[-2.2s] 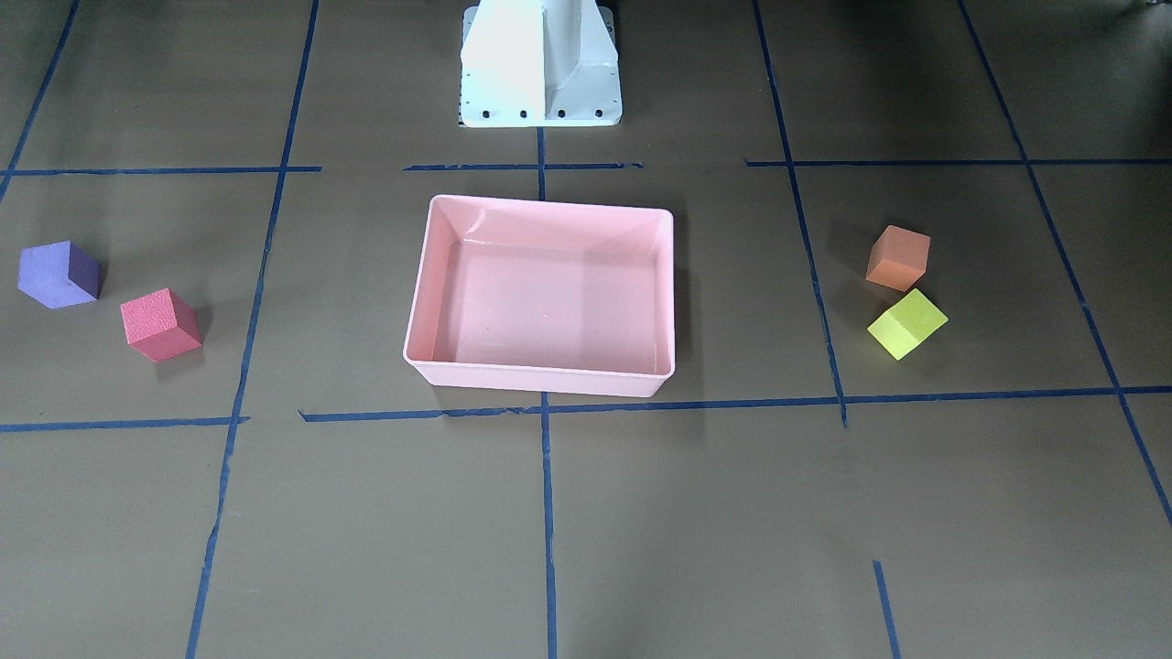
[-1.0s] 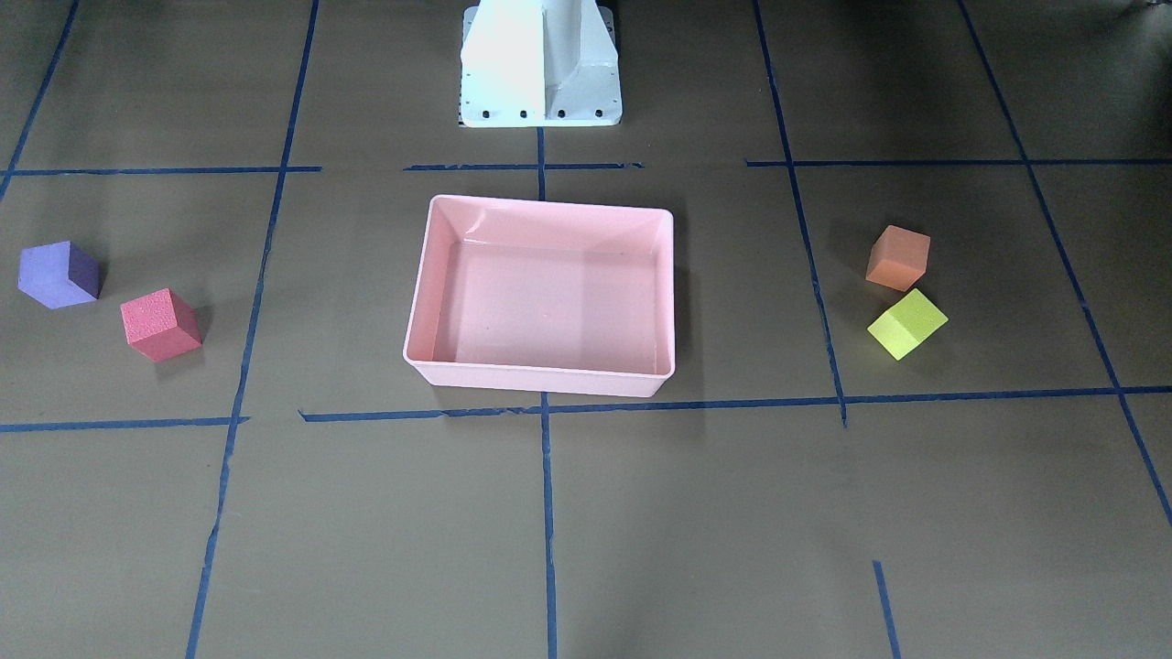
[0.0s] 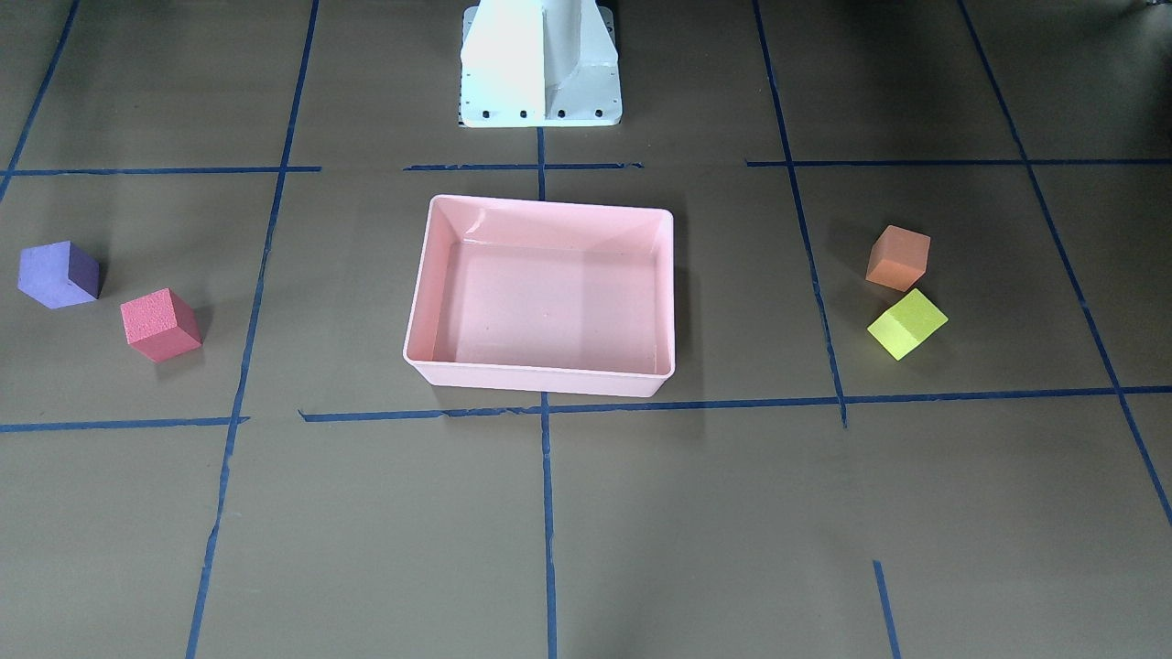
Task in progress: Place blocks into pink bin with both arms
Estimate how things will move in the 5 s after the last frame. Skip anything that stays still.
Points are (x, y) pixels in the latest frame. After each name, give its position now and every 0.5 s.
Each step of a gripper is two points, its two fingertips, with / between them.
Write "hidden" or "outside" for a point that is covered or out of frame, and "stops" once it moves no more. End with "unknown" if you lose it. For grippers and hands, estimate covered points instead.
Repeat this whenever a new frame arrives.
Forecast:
purple block: (59, 275) (59, 275) (59, 275) (59, 275) (59, 275) (59, 275) (102, 257) (172, 239) (375, 245) (521, 270) (560, 302)
robot's left gripper: outside/(1169, 140) outside/(1170, 145) outside/(1170, 145) outside/(1170, 144) outside/(1170, 144) outside/(1170, 143) outside/(1170, 143) outside/(1162, 142) outside/(1159, 143) outside/(1146, 148) (1153, 182)/(1092, 164)
robot's right gripper: outside outside (51, 230)/outside (79, 253)/(7, 268) (81, 262)/(7, 275) (90, 273)/(21, 285) (94, 274)/(46, 284) (206, 228)/(162, 243) (425, 219)/(381, 229) (542, 259)/(499, 261) (569, 250)/(507, 254)

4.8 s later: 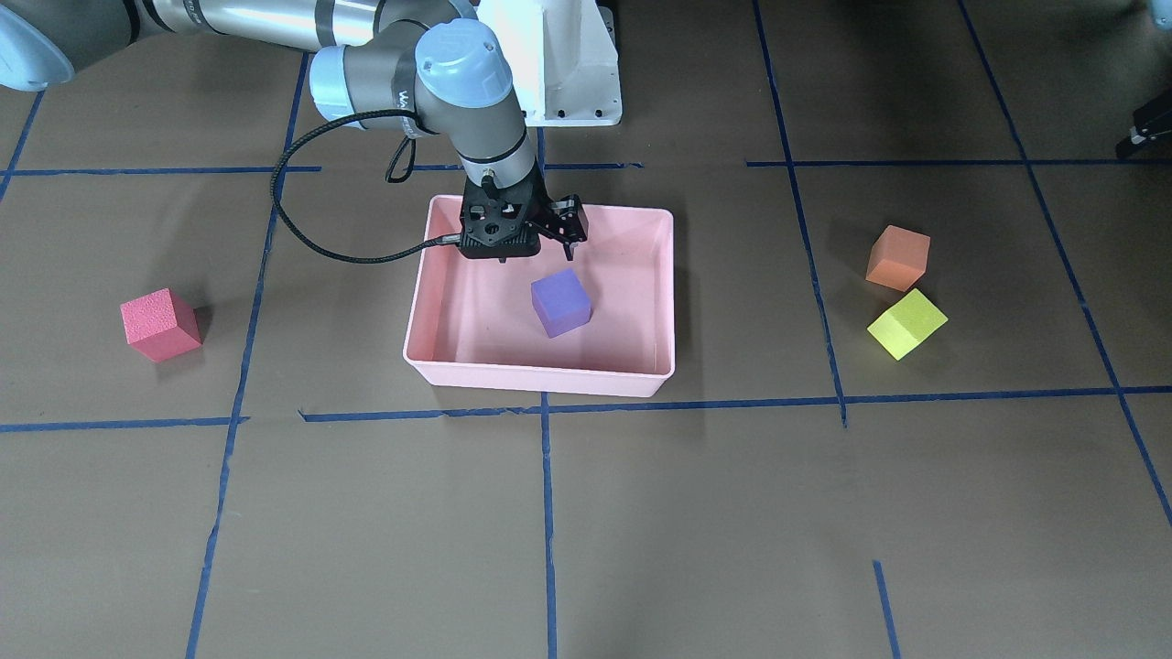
orange block: (897, 258) (897, 258) (897, 258) (893, 258) (888, 258) (866, 257) (771, 251) (676, 245) (619, 249) (616, 263) (617, 273)
robot's left gripper: outside/(1118, 154) (1095, 212)/(1035, 193) (989, 254)/(929, 240) (938, 258)/(878, 244) (918, 259)/(862, 244) (891, 263)/(852, 252) (780, 257)/(743, 247) (664, 241)/(626, 234) (627, 254)/(588, 250) (628, 262)/(590, 260) (641, 262)/(584, 259)
robot's right gripper: (563, 256)/(508, 258) (551, 232)/(487, 239) (420, 201)/(354, 207) (292, 202)/(223, 209) (268, 208)/(198, 213) (232, 214)/(161, 219) (163, 225)/(85, 233) (111, 247)/(27, 259) (116, 279)/(33, 301) (150, 303)/(74, 329) (178, 306)/(107, 333)

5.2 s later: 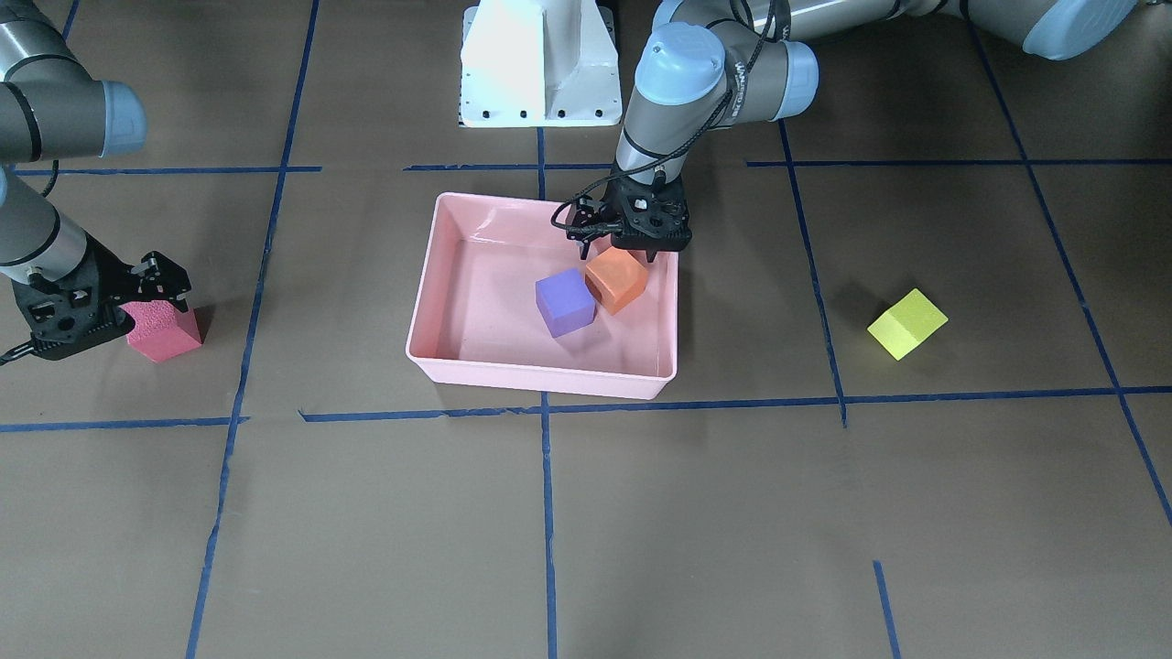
red block: (161, 324) (202, 310) (244, 296) (300, 279) (401, 254) (485, 238) (496, 257) (505, 273) stops
yellow block: (906, 324) (906, 324) (906, 324) (906, 324) (906, 324) (906, 324) (906, 324) (901, 324) (860, 324) (818, 324) (775, 323)
robot's left gripper: (643, 260)/(582, 257) (638, 250)/(574, 244) (662, 229)/(593, 215) (786, 250)/(716, 232) (900, 264)/(829, 243) (930, 292)/(860, 276) (948, 292)/(887, 301) (950, 294)/(902, 324) (944, 312)/(900, 342) (910, 323)/(876, 345) (796, 323)/(766, 338)
robot's right gripper: (182, 306)/(111, 333) (192, 306)/(124, 332) (198, 304)/(153, 323) (336, 256)/(293, 272) (482, 213)/(440, 223) (504, 226)/(464, 233) (520, 217)/(455, 229) (516, 202)/(448, 217) (512, 200)/(444, 215) (509, 198)/(441, 214) (477, 188)/(408, 204)

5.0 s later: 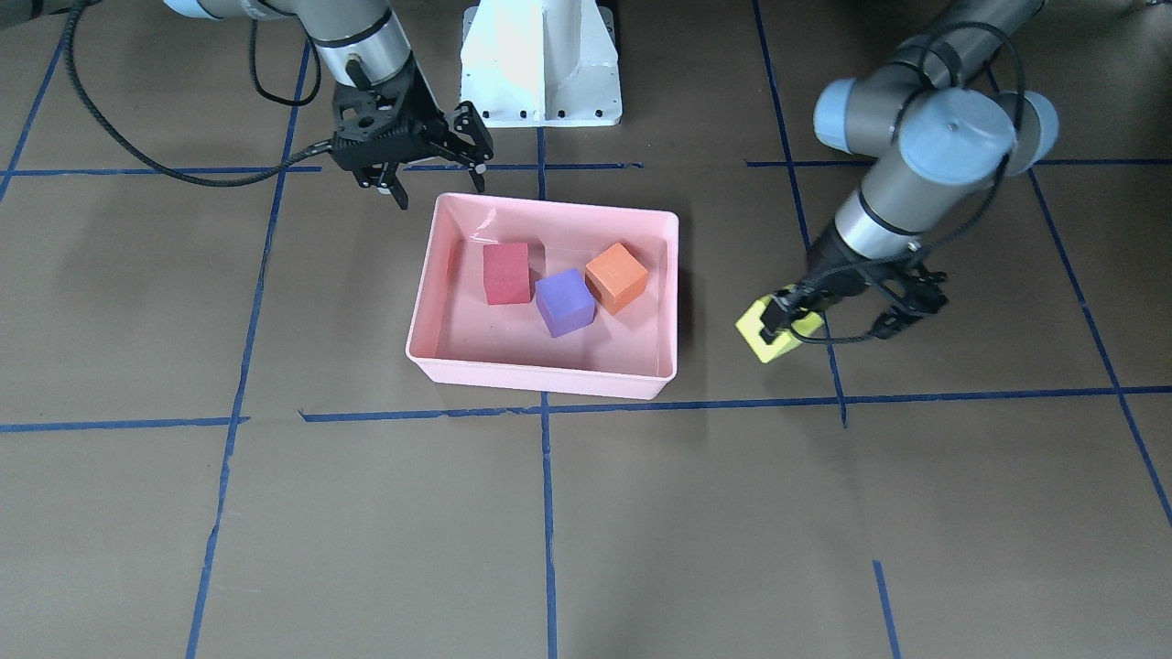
yellow block: (778, 324) (674, 290) (577, 272) (520, 297) (528, 320) (535, 342) stops
robot's left gripper: (801, 325)/(772, 340) (682, 271)/(648, 279) (585, 275)/(552, 281) (526, 304)/(491, 311) (524, 322)/(487, 328) (582, 297)/(521, 300) (679, 269)/(622, 267) (875, 239)/(821, 233) (1066, 217)/(1006, 202) outside/(1128, 190) outside
robot's right gripper: (479, 189)/(410, 205) (417, 175)/(347, 190) (382, 176)/(311, 188) (370, 178)/(299, 189) (365, 181)/(295, 190) (351, 187)/(280, 195) (282, 199)/(206, 208) (133, 209)/(48, 222) outside outside outside

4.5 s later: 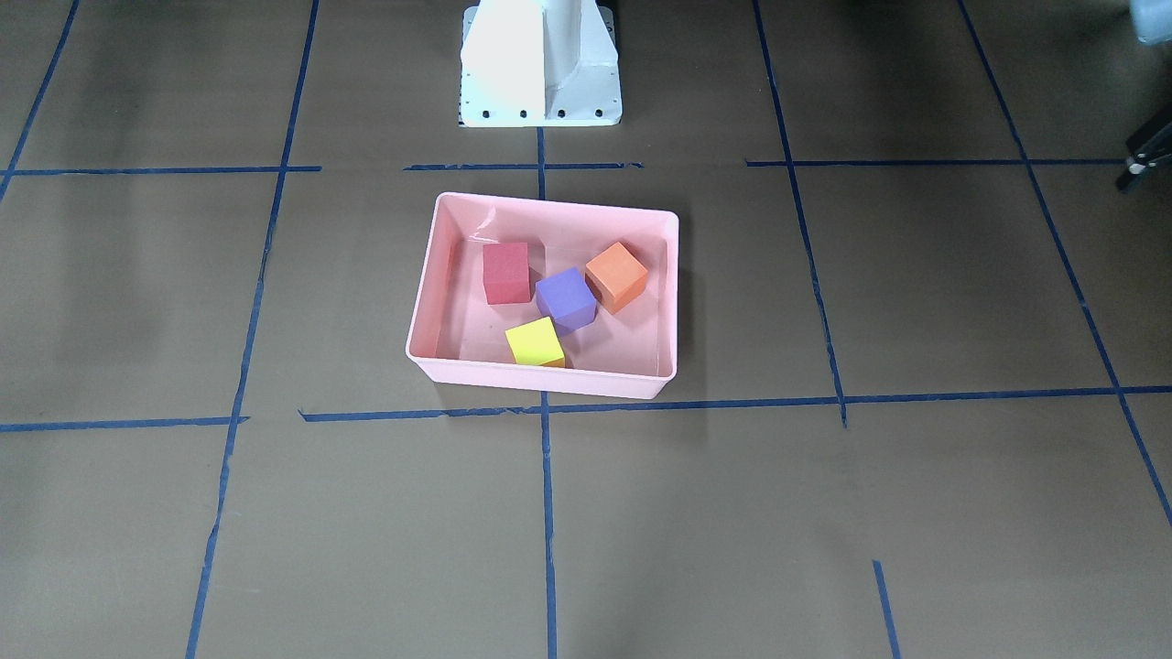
robot's left gripper: outside/(1120, 191) outside outside outside outside stops

